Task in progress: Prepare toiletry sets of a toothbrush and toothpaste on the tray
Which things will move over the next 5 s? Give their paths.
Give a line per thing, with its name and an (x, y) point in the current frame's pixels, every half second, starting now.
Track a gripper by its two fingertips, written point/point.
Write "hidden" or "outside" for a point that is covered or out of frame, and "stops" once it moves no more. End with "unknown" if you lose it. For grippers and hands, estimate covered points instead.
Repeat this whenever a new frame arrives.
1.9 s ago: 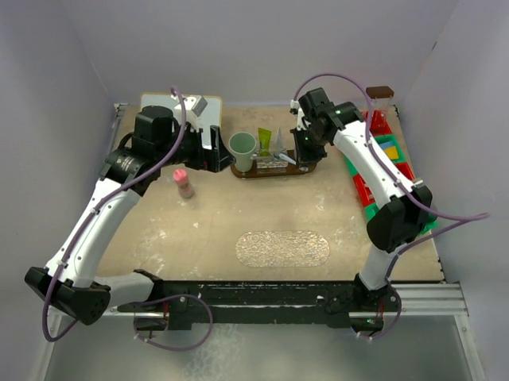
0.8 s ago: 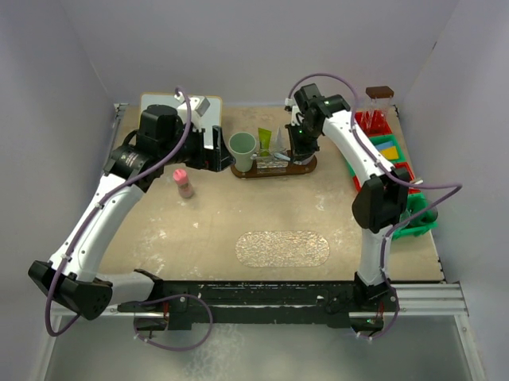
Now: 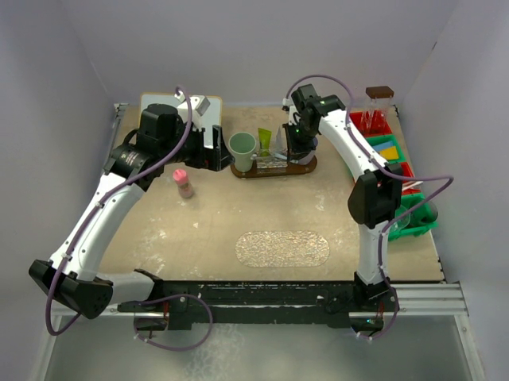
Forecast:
clear holder with brown ends: (374, 113) (374, 113) (374, 113) (374, 113) (374, 113) (374, 113) (375, 112) (378, 108) (384, 102) (378, 116) (352, 157)
robot's left gripper: (209, 153)/(234, 159) (209, 153)/(234, 159) (210, 153)/(235, 160) (213, 159)/(236, 165) (205, 157)/(230, 164) (204, 151)/(230, 159) (203, 142)/(228, 150) (202, 141)/(227, 148) (201, 141)/(226, 149) (196, 142)/(222, 150) (206, 153)/(229, 158)
robot's right gripper: (290, 162)/(290, 162) (285, 161)/(294, 160) (320, 163)/(339, 162) (359, 185)/(383, 194) (361, 136)/(380, 150) (368, 116)/(382, 126) (367, 110)/(376, 113) (367, 110)/(368, 110) (375, 101)/(376, 101) (375, 101)/(375, 101) (346, 155)/(347, 155)

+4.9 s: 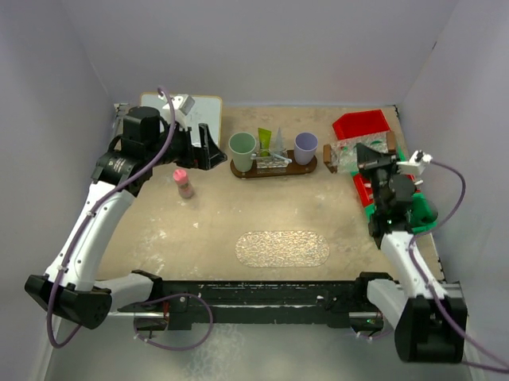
clear holder with brown ends: (360, 152) (311, 185) (283, 202) (280, 205) (281, 207) (283, 209) (285, 210) (285, 210) (284, 210) stops
robot's left gripper: (203, 152)/(227, 157) (212, 156)/(235, 161) (211, 158)/(234, 163) (210, 159)/(233, 165) (210, 160)/(233, 166) (210, 161)/(233, 166) (211, 160)/(234, 166) (210, 160)/(233, 166) (210, 161)/(233, 166) (210, 160)/(233, 165) (214, 156)/(236, 159)
robot's right gripper: (357, 144)/(357, 145) (294, 193)/(294, 193) (280, 194)/(280, 194) (281, 199)/(281, 200) (284, 199)/(284, 207) (285, 193)/(290, 213) (298, 209)/(314, 227) (305, 195)/(330, 198) (294, 200)/(316, 201) (300, 196)/(325, 200) (372, 193)/(392, 206)

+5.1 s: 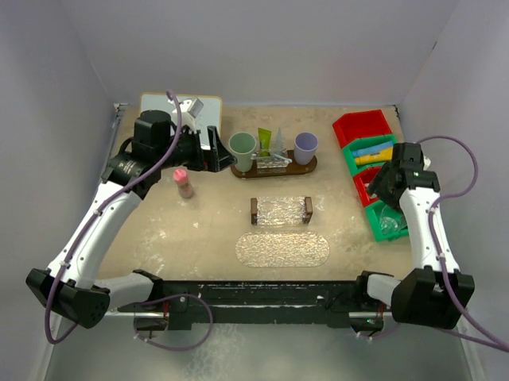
clear glass cup: (394, 217) (392, 219) (391, 220) (387, 205) (318, 203) hidden hidden hidden hidden (251, 241) (251, 241)
robot's left gripper: (214, 156)/(236, 159) (211, 156)/(235, 160) (210, 157)/(234, 162) (210, 158)/(234, 162) (209, 159)/(232, 161) (150, 153)/(183, 147) (119, 153)/(155, 142) (125, 153)/(160, 142) (125, 153)/(160, 142) (127, 153)/(162, 143) (135, 153)/(170, 145)
robot's right gripper: (372, 195)/(392, 207) (376, 207)/(387, 211) (381, 213)/(381, 213) (383, 199)/(383, 199) (318, 193)/(318, 193) (258, 231)/(258, 231) (246, 251)/(246, 251) (249, 256)/(249, 256) (250, 260)/(250, 244) (279, 188)/(300, 171) (369, 167)/(392, 182)

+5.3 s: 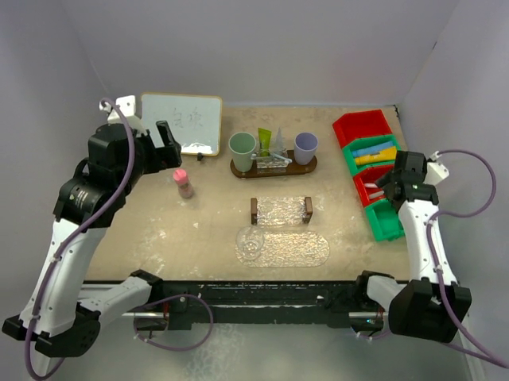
dark glass cup: hidden hidden (417, 214) (416, 214) (416, 214) (415, 214) (418, 211) (377, 216) (339, 232) (320, 242) (316, 239)
robot's left gripper: (145, 150)/(179, 146) (153, 152)/(187, 153) (162, 153)/(196, 159) (162, 152)/(196, 157) (163, 150)/(197, 156) (163, 150)/(197, 156) (159, 150)/(193, 155) (157, 150)/(192, 156) (165, 141)/(200, 147) (174, 143)/(207, 148) (175, 146)/(208, 150)
robot's right gripper: (385, 187)/(403, 207) (387, 185)/(408, 206) (412, 192)/(430, 209) (411, 201)/(420, 206) (409, 205)/(412, 206) (411, 205)/(411, 205) (418, 204)/(418, 204) (375, 189)/(375, 189) (330, 219)/(330, 219) (311, 233)/(312, 233) (306, 233)/(306, 233)

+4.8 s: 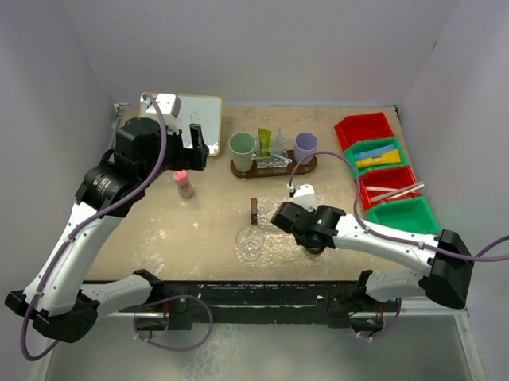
robot's left gripper: (175, 145)/(208, 149) (174, 147)/(207, 151) (175, 146)/(208, 150) (175, 146)/(208, 150) (174, 136)/(207, 137) (172, 132)/(204, 134) (174, 125)/(205, 127) (173, 122)/(204, 124) stops
robot's right gripper: (307, 233)/(307, 233) (305, 234)/(306, 234) (299, 229)/(315, 225) (327, 168)/(359, 168) (361, 131)/(384, 146) (385, 142)/(397, 156) (388, 148)/(395, 157) (388, 154)/(395, 164) (387, 154)/(392, 163) (387, 158)/(391, 168) (386, 168)/(387, 171)

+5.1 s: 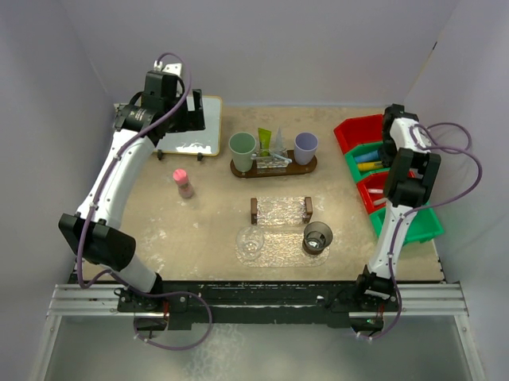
yellow toothpaste tube: (379, 164) (375, 162) (374, 156) (359, 151) (310, 153) (264, 155) (262, 153) (260, 155) (259, 161) (257, 163) (256, 165)
robot's left gripper: (171, 124)/(202, 122) (163, 122)/(195, 121) (159, 124)/(192, 124) (165, 136)/(198, 138) (211, 145)/(236, 151) (248, 169)/(265, 172) (248, 169)/(260, 172) (255, 170)/(259, 172) (241, 178)/(245, 182) (235, 179)/(239, 185) (235, 183)/(239, 188)
robot's right gripper: (386, 168)/(387, 171) (379, 169)/(379, 171) (386, 152)/(386, 155) (387, 143)/(388, 147) (315, 129)/(318, 130) (261, 140)/(263, 141) (259, 136)/(261, 138) (257, 138)/(262, 142) (273, 142)/(289, 149) (261, 151)/(269, 158) (260, 152)/(264, 155)

